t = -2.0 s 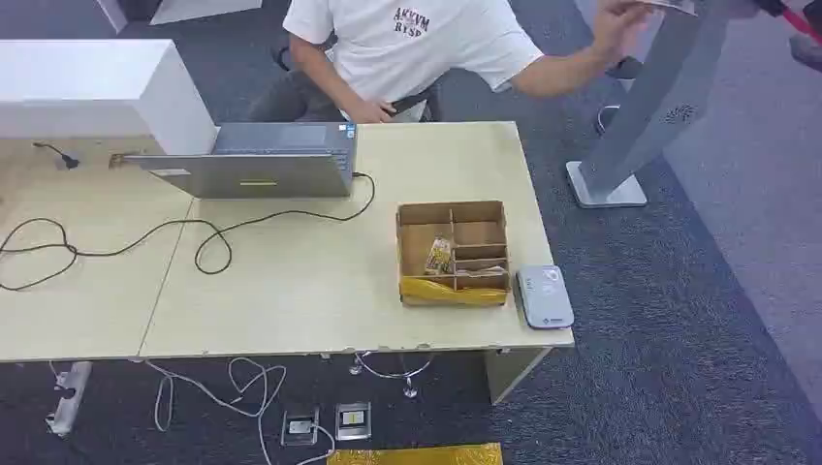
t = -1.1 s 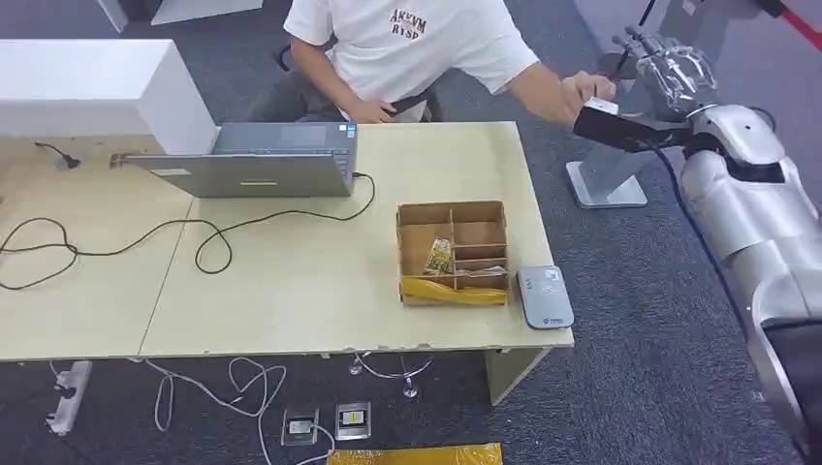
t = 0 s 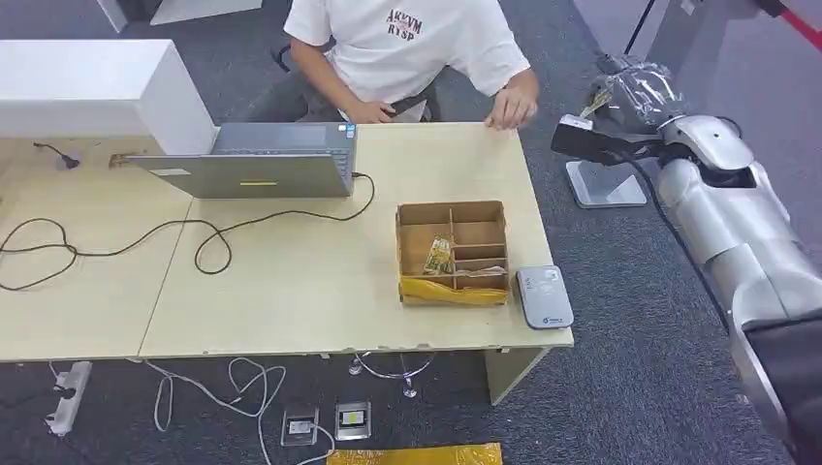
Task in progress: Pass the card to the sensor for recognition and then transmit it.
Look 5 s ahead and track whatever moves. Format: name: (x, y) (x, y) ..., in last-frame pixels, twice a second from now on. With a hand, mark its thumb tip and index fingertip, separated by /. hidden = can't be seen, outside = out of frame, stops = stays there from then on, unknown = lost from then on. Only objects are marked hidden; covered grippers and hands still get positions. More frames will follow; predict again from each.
small printed card: (597, 100) (591, 117) (586, 145) (591, 190) (587, 202) (578, 222) (581, 245) (579, 271) (579, 280) (584, 268) (570, 270)
five-fingered robot hand: (601, 107)/(596, 87) (596, 123)/(591, 105) (589, 152)/(583, 135) (595, 197)/(587, 180) (592, 209)/(583, 191) (583, 229)/(575, 209) (584, 253)/(578, 235) (584, 279)/(579, 262) (584, 286)/(579, 271) (589, 276)/(582, 259) (575, 278)/(568, 262)
human hand on the left: (396, 110)/(392, 121) (411, 99)/(412, 109) (416, 87)/(422, 97) (377, 109)/(382, 119) (356, 119)/(357, 127) (337, 126)/(331, 135) (295, 77)/(277, 92) (294, 64)/(284, 78) (298, 63)/(286, 77) stops
human hand on the right: (487, 125)/(498, 127) (454, 126)/(468, 146) (440, 129)/(456, 155) (438, 131)/(455, 155) (437, 126)/(455, 150) (435, 122)/(453, 143) (430, 51)/(444, 64) (437, 48)/(452, 63) (444, 64)/(453, 78) stops

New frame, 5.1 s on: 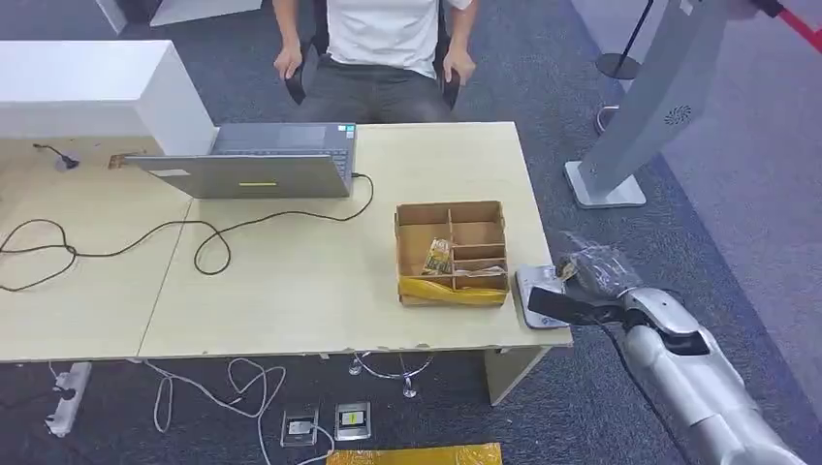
small printed card: (566, 271) (551, 277) (539, 280) (545, 274) (550, 267) (538, 201) (523, 121) (496, 111) (463, 149) (441, 155) (436, 154)
five-fingered robot hand: (572, 279)/(564, 263) (556, 286)/(547, 269) (544, 290)/(535, 272) (550, 283)/(540, 266) (555, 276)/(545, 259) (544, 210)/(534, 192) (530, 130)/(519, 109) (514, 114)/(503, 80) (498, 141)/(486, 87) (503, 150)/(504, 73) (521, 183)/(533, 101)
human hand on the right: (444, 68)/(450, 82) (444, 68)/(450, 82) (447, 76)/(454, 89) (461, 114)/(469, 121) (475, 153)/(484, 154) (484, 136)/(495, 133) (492, 106)/(505, 99) (482, 110)/(493, 106) (459, 136)/(466, 142) (446, 139)/(452, 147) (425, 143)/(429, 163)

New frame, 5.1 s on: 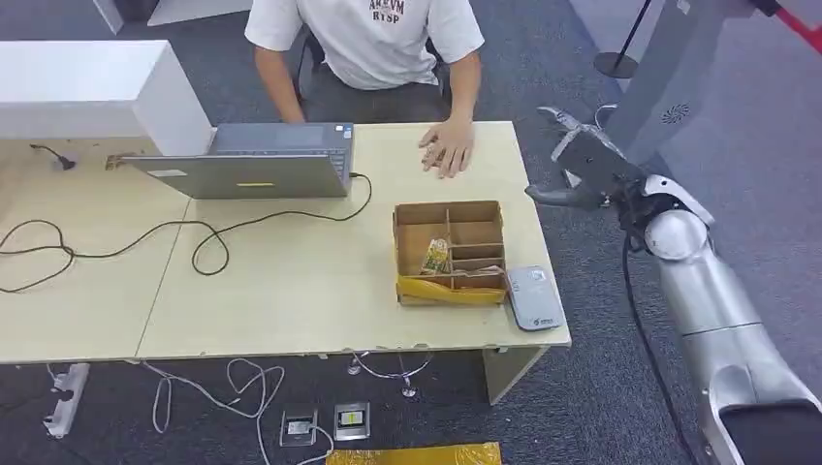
small printed card: (435, 154) (443, 157) (450, 156) (457, 155) stops
five-fingered robot hand: (525, 191)/(538, 109) (545, 222)/(552, 130) (541, 240)/(551, 165) (538, 258)/(550, 199) (525, 269)/(540, 213) (505, 276)/(524, 212) (492, 272)/(506, 220) (488, 275)/(500, 225) (483, 274)/(487, 220) (478, 280)/(483, 225) (480, 280)/(477, 235)
human hand on the right: (420, 144)/(424, 167) (433, 148)/(435, 170) (441, 152)/(449, 168) (449, 156)/(463, 167) (452, 158)/(469, 167) stops

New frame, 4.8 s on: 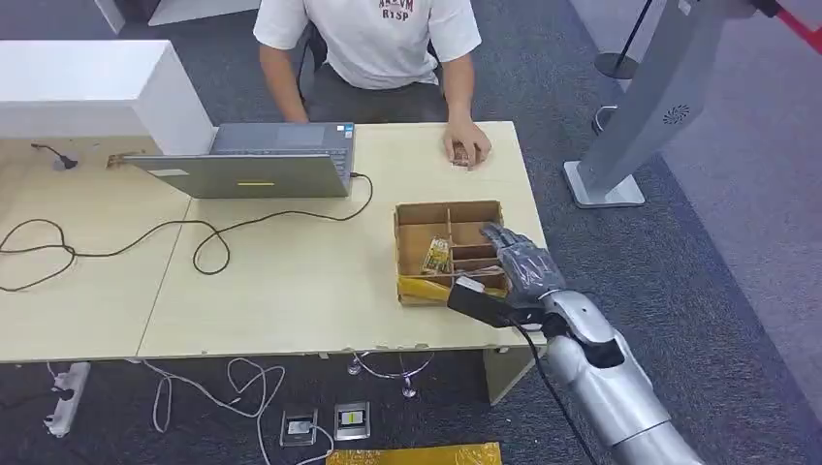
small printed card: (480, 271) (481, 269) (482, 266) (483, 259) (491, 226) (517, 164) (527, 121) (525, 91) (517, 126) (510, 160) (505, 181)
five-fingered robot hand: (478, 281)/(480, 229) (482, 277)/(477, 245) (485, 271)/(480, 258) (486, 265)/(481, 252) (494, 233)/(491, 220) (518, 172)/(519, 155) (527, 130)/(529, 112) (527, 101)/(527, 84) (508, 108)/(510, 71) (490, 115)/(494, 59) (479, 119)/(484, 51)
human hand on the right: (451, 158)/(470, 167) (451, 158)/(470, 167) (451, 154)/(470, 163) (451, 133)/(472, 141) (457, 107)/(482, 119) (484, 118)/(508, 128) (500, 113)/(521, 117) (510, 99)/(525, 92) (504, 130)/(520, 129) (498, 161)/(514, 166) (495, 180)/(511, 188)

